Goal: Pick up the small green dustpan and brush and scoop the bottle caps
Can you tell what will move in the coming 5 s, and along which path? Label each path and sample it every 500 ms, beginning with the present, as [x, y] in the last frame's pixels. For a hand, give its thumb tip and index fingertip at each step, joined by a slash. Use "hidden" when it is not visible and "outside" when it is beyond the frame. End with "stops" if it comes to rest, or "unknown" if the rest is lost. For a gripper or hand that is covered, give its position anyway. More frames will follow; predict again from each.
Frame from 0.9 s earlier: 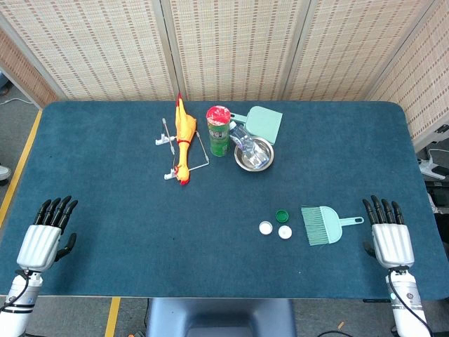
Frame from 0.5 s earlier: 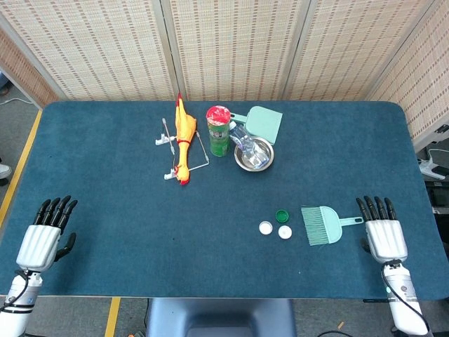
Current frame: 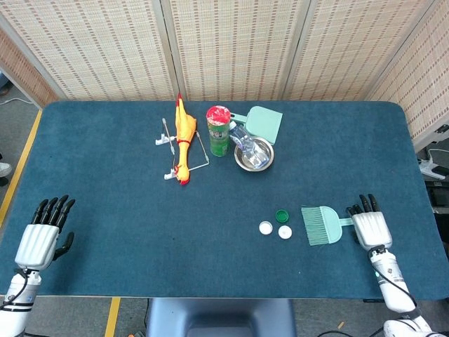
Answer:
small green brush: [328, 225] [328, 225] [328, 225] [328, 225] [327, 225] [317, 219] [287, 220] [262, 223] [272, 222] [294, 213] [324, 202]
white bottle cap: [265, 227] [265, 227] [265, 227] [265, 227] [265, 227] [265, 227] hidden hidden hidden [288, 221] [281, 226]
right robot hand: [354, 232]/[348, 209] [345, 229]/[340, 207] [347, 230]/[342, 209] [345, 229]/[341, 210] [344, 228]/[340, 210] [334, 224]/[330, 206] [302, 219]/[294, 203] [279, 211]/[262, 206] [290, 211]/[285, 201] [315, 205]/[309, 193] [344, 196]/[340, 183]

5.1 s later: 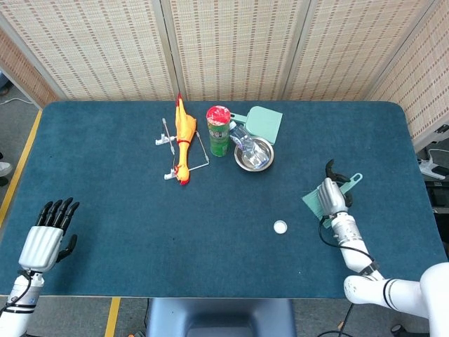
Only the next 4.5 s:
small green brush: [328, 201] [330, 196] [281, 206] [268, 212] [283, 207] [318, 201] [335, 196] [314, 200] [299, 229] [298, 232]
white bottle cap: [280, 227] [280, 227] hidden hidden hidden hidden hidden hidden [342, 203] [342, 203]
right robot hand: [349, 194]/[345, 182] [356, 190]/[349, 179] [302, 194]/[286, 185] [288, 202]/[282, 191] [303, 199]/[296, 188] [338, 194]/[333, 183] [355, 191]/[348, 180] [335, 194]/[322, 183] [318, 228]/[309, 214] [335, 232]/[326, 199]

